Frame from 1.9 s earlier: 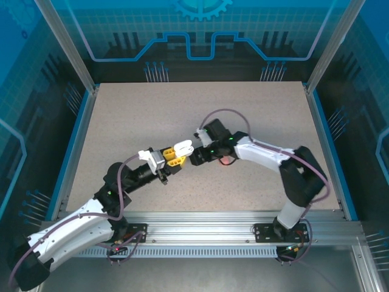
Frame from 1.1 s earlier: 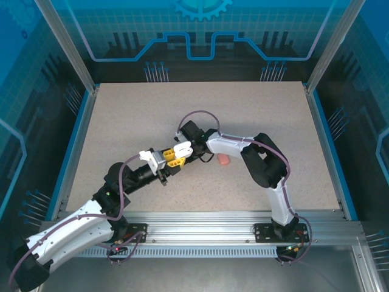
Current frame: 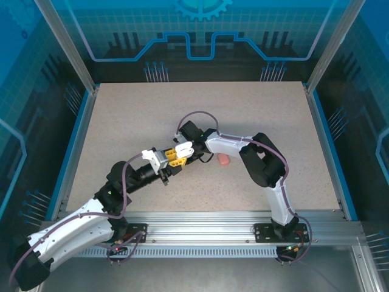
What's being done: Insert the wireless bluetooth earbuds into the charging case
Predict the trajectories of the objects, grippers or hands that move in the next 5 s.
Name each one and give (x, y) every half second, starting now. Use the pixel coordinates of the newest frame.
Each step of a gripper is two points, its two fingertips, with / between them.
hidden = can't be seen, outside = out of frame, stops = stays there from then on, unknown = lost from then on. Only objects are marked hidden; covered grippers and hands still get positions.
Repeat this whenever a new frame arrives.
white charging case: (184, 150) (184, 150) (184, 150) (190, 153) (200, 149) stops
white earbud: hidden hidden hidden hidden (205, 145) (203, 146) (200, 147) (198, 147) (198, 148) (197, 148) hidden
robot's left gripper: (183, 153)/(186, 158) (183, 153)/(186, 158) (183, 153)/(185, 158) (188, 156)/(191, 160) (199, 153)/(202, 156) (201, 151)/(203, 155) (201, 151)/(203, 155) (201, 151)/(203, 155) (201, 151)/(203, 154) (200, 149)/(202, 153) (198, 149)/(201, 153)
robot's right gripper: (180, 162)/(185, 160) (180, 163)/(184, 161) (187, 166)/(190, 164) (209, 141)/(212, 139) (210, 141)/(213, 138) (202, 145)/(205, 141) (200, 146)/(203, 142) (199, 148)/(202, 144) (199, 150)/(206, 140) (207, 144)/(221, 129) (197, 155)/(203, 146)

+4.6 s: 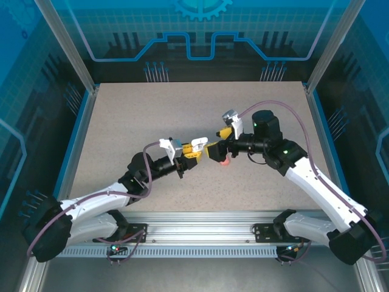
white charging case: (199, 145) (200, 146) (200, 148) (197, 151) (197, 156) (197, 157) (202, 159) (204, 174) (203, 178) stops
robot's left gripper: (199, 149)/(201, 152) (198, 149)/(201, 153) (198, 149)/(201, 153) (195, 152)/(197, 156) (195, 156)/(197, 161) (195, 157)/(197, 162) (188, 148)/(196, 166) (167, 144)/(182, 165) (168, 144)/(184, 164) (165, 141)/(183, 158) (125, 135)/(148, 135)
robot's right gripper: (205, 148)/(217, 135) (197, 154)/(202, 145) (201, 152)/(207, 141) (209, 165)/(213, 146) (204, 167)/(204, 149) (201, 163)/(201, 153) (205, 162)/(205, 156) (207, 176)/(209, 172) (203, 181)/(206, 177) (205, 170)/(214, 162) (248, 146)/(270, 142)

